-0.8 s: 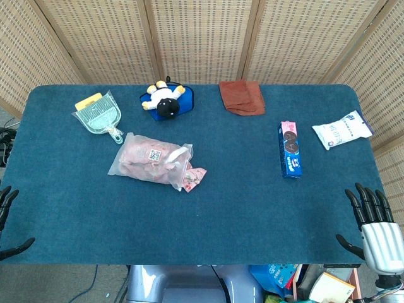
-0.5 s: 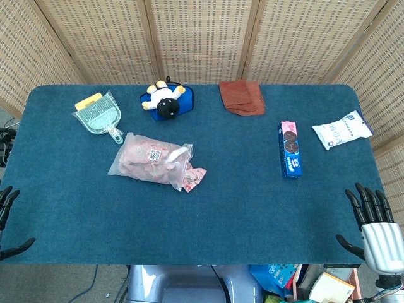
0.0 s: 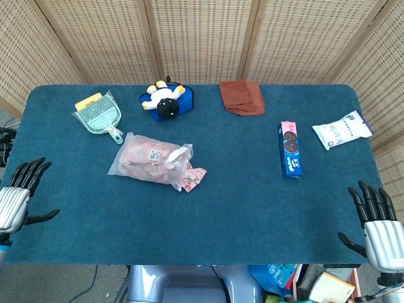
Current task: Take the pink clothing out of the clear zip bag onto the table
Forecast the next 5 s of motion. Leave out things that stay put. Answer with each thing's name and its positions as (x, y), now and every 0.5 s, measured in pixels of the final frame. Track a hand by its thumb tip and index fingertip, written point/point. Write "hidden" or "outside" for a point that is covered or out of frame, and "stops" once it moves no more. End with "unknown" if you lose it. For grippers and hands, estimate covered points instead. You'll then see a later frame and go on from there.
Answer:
clear zip bag: (151, 161) (151, 161) (151, 161) (155, 163) (163, 163) (184, 167) (210, 176) (222, 180) (226, 180) (229, 181) (224, 185)
pink floral clothing: (159, 163) (159, 163) (159, 163) (165, 164) (176, 164) (202, 169) (227, 178) (235, 181) (238, 183) (239, 184) (234, 187)
left robot hand: (59, 211)/(50, 163) (110, 179)/(121, 138) (131, 179)/(146, 140) (141, 176)/(150, 147) (151, 174)/(156, 151) (169, 180)/(175, 155) (194, 189)/(201, 163) (207, 192)/(215, 166) (212, 191)/(220, 165) (214, 191)/(222, 165) (209, 194)/(218, 168)
right robot hand: (338, 234)/(349, 187) (341, 230)/(350, 185) (338, 229)/(347, 183) (338, 228)/(348, 183) (333, 225)/(341, 181) (309, 210)/(310, 169) (274, 199)/(268, 159) (255, 194)/(246, 156) (254, 195)/(245, 157) (256, 197)/(247, 161) (253, 199)/(244, 172)

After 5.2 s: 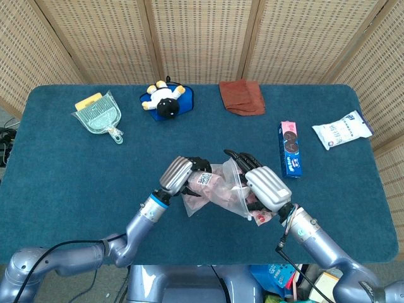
clear zip bag: (217, 189) (200, 198) (213, 209) (219, 210) (219, 212) (219, 213) (221, 216) (222, 215) (217, 205) (169, 177) (108, 168)
pink floral clothing: (227, 193) (210, 200) (224, 213) (228, 213) (229, 215) (229, 217) (231, 220) (232, 220) (226, 208) (221, 189) (214, 187)
left robot hand: (201, 196)/(211, 171) (180, 204)/(190, 178) (168, 211)/(181, 177) (160, 194)/(177, 165) (182, 192)/(198, 172) (198, 195)/(210, 180) (206, 195)/(212, 187) (206, 193)/(211, 187) (194, 184)/(199, 179) (132, 160)/(138, 150) (68, 156)/(74, 145)
right robot hand: (246, 206)/(239, 179) (230, 213)/(228, 196) (246, 222)/(244, 203) (254, 224)/(253, 206) (256, 226)/(254, 208) (253, 228)/(251, 208) (254, 229)/(252, 209) (255, 229)/(253, 209) (256, 221)/(256, 202) (261, 201)/(259, 186) (271, 194)/(270, 178)

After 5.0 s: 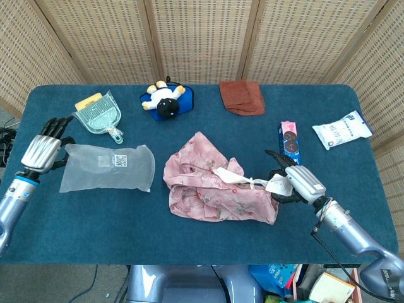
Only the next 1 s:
clear zip bag: (108, 168) (71, 167) (70, 174)
pink floral clothing: (214, 187) (218, 186) (222, 188)
left robot hand: (68, 156)/(74, 145) (28, 161)/(31, 149) (18, 177)/(0, 142)
right robot hand: (271, 194)/(270, 178) (277, 191)/(276, 174) (300, 189)/(294, 143)

